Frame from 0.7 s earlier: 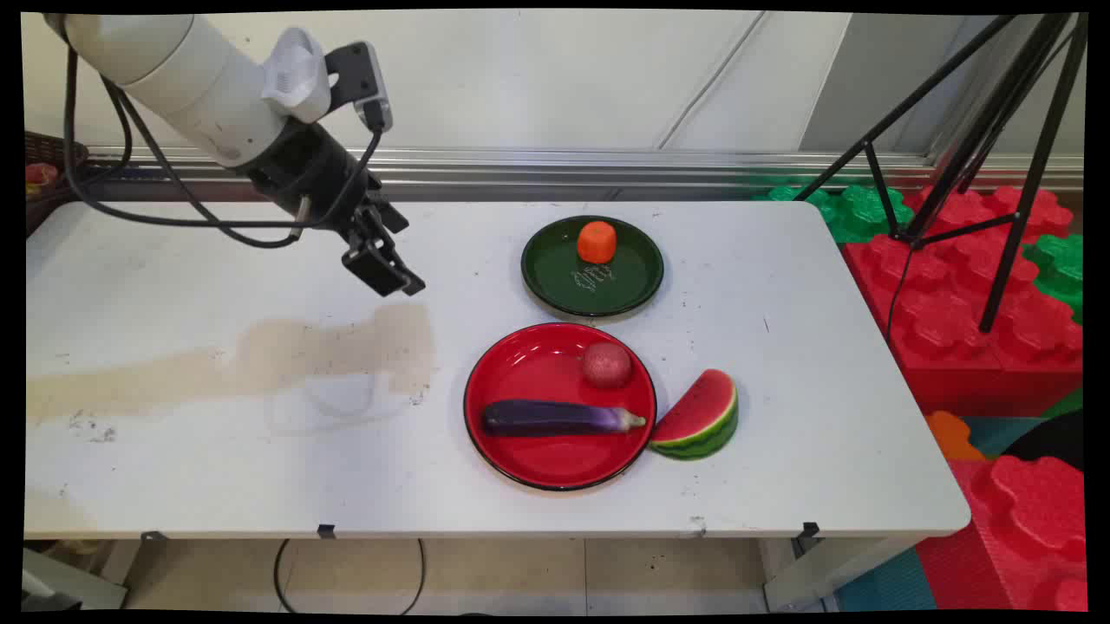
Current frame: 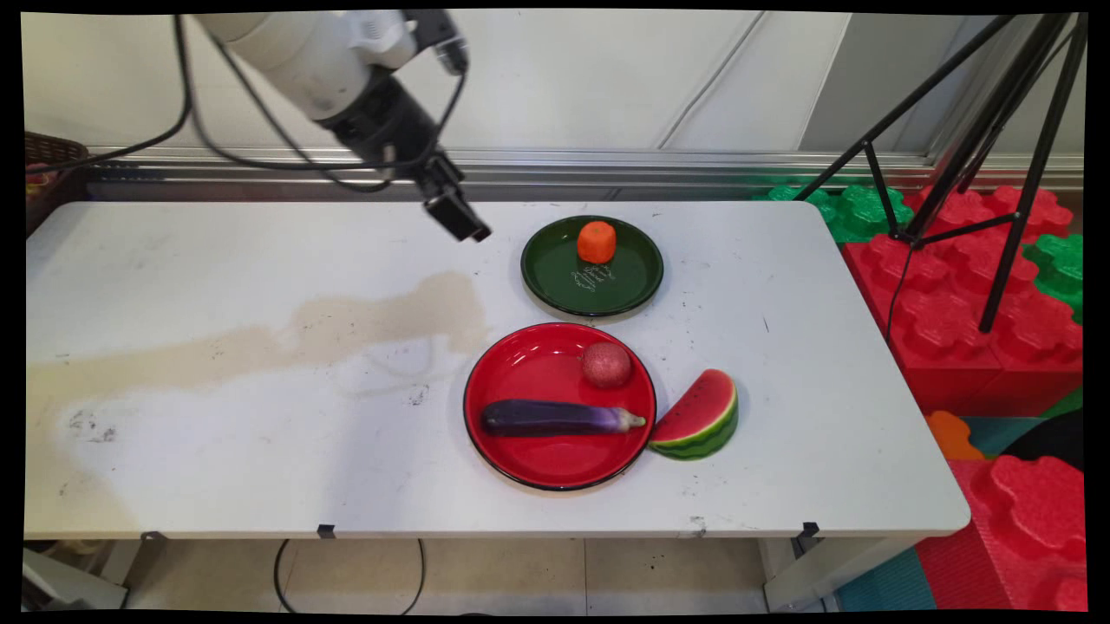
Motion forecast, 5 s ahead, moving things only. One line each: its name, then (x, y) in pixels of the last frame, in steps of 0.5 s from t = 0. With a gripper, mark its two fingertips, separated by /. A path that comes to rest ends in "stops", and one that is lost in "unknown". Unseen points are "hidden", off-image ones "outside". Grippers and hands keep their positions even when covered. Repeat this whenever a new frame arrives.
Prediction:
orange toy fruit: (597, 243) (597, 243) (597, 243) (597, 243) (597, 243) (597, 243) (599, 240) (595, 218) (565, 197) (500, 208) (452, 220)
black robot gripper: (482, 234)/(460, 179) (527, 230)/(507, 182) (573, 225)/(554, 186) (610, 225)/(592, 193) (614, 241)/(595, 210) (617, 253)/(599, 224) (618, 247)/(601, 226) (612, 227)/(596, 204) (579, 212)/(567, 184) (513, 226)/(502, 196) (464, 238)/(454, 208)

